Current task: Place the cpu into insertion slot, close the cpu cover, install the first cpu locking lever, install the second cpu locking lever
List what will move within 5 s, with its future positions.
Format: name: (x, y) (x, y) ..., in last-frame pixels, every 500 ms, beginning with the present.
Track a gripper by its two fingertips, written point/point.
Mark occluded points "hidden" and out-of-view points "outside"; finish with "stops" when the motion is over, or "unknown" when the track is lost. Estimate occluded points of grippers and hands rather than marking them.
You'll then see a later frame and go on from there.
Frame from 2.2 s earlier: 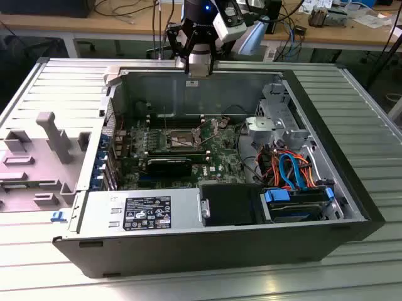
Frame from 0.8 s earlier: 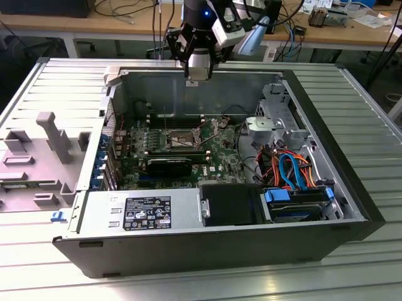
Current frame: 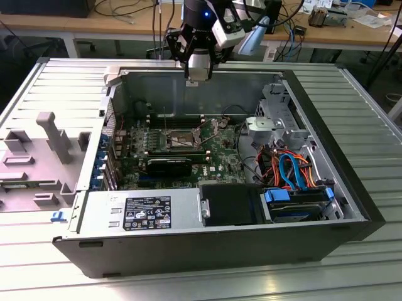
silver square CPU: (199, 75) (198, 79) (198, 79) (198, 80) (198, 80) (198, 81) (198, 81) stops
gripper: (208, 77)/(188, 76) (207, 82)/(188, 81) (207, 82)/(188, 81) (207, 82)/(188, 82) (207, 83)/(188, 82) stops

